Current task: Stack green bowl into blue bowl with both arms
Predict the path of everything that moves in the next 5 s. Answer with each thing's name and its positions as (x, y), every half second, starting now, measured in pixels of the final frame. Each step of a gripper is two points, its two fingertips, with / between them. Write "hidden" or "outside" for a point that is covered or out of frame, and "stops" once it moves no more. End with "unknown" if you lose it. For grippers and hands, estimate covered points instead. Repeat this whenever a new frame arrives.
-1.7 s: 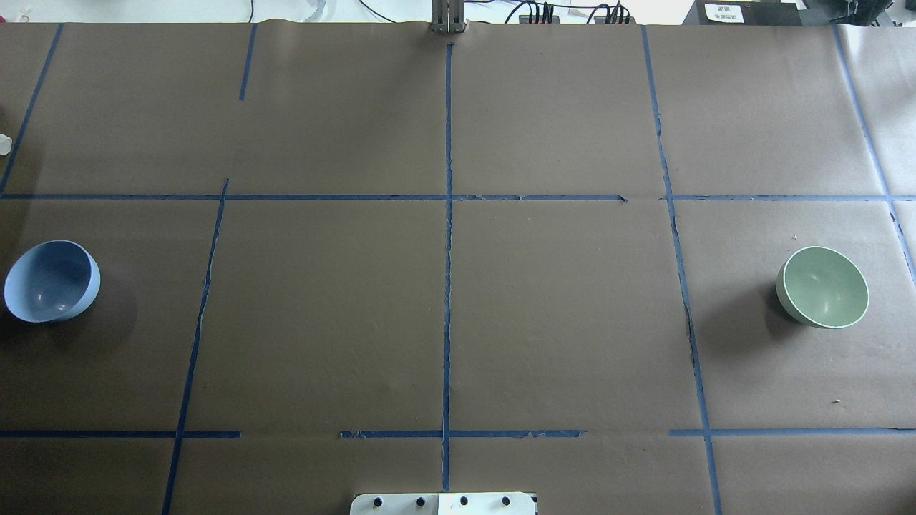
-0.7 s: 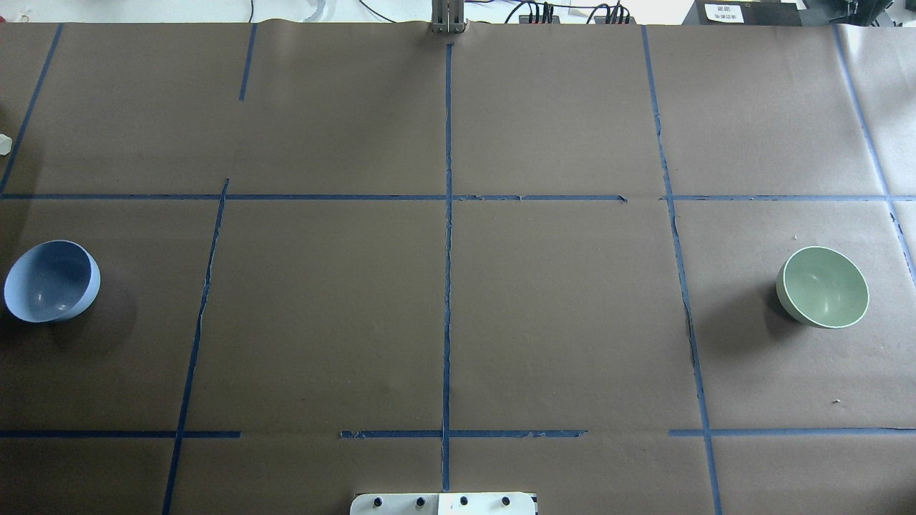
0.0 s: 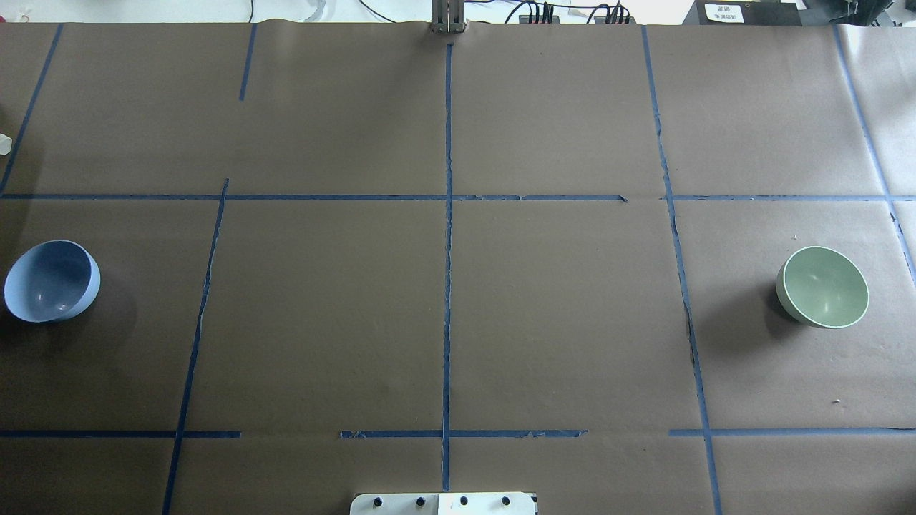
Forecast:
blue bowl: (52, 282) (53, 282) (54, 282) (89, 254) (195, 216) (323, 241) (440, 276) (449, 283) stops
robot's left gripper: outside outside/(39, 255) (17, 274)/(54, 276) (48, 269)/(50, 270) (156, 224)/(159, 223) (354, 260)/(357, 260) (411, 291)/(414, 290) (409, 295)/(422, 292) (299, 267)/(351, 261) (58, 208)/(118, 222) outside
robot's right gripper: outside outside outside outside outside outside outside outside outside outside (895, 210)/outside

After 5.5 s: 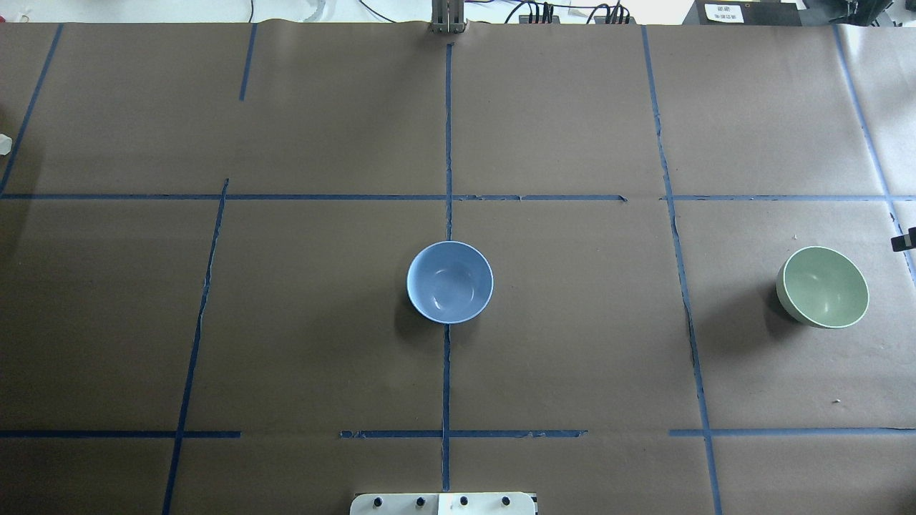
green bowl: (822, 288) (818, 288) (815, 289) (761, 271) (658, 237) (570, 221) (515, 248) (460, 274) (449, 279) stops
robot's right gripper: (877, 248)/outside (823, 277)/(863, 277) (814, 298)/(837, 297) (813, 295)/(815, 295) (727, 250)/(729, 251) (557, 237)/(560, 238) (480, 275)/(485, 277) (474, 287)/(482, 291) (467, 292)/(477, 296) (462, 268)/(503, 285) (537, 215)/(591, 227)

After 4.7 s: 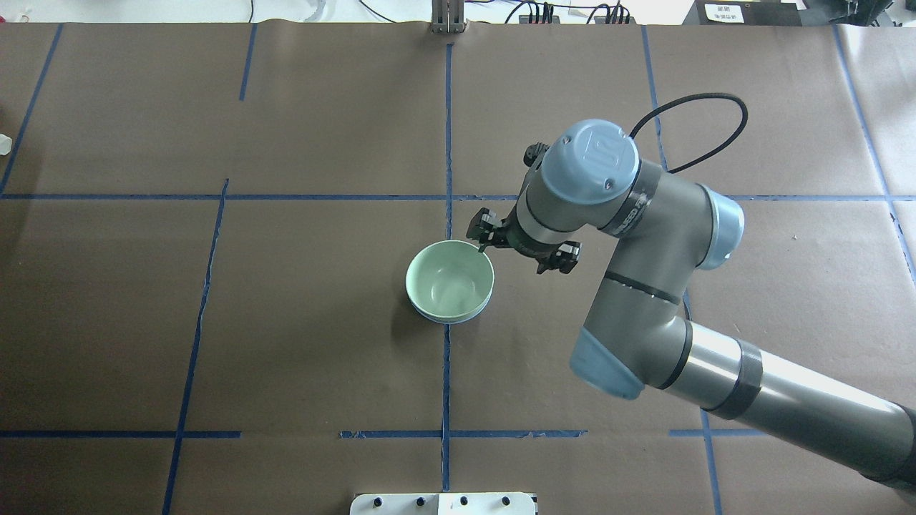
robot's right gripper: (477, 251)/(528, 270) (604, 187)/(658, 192) (815, 176)/(866, 169) outside outside outside outside stops

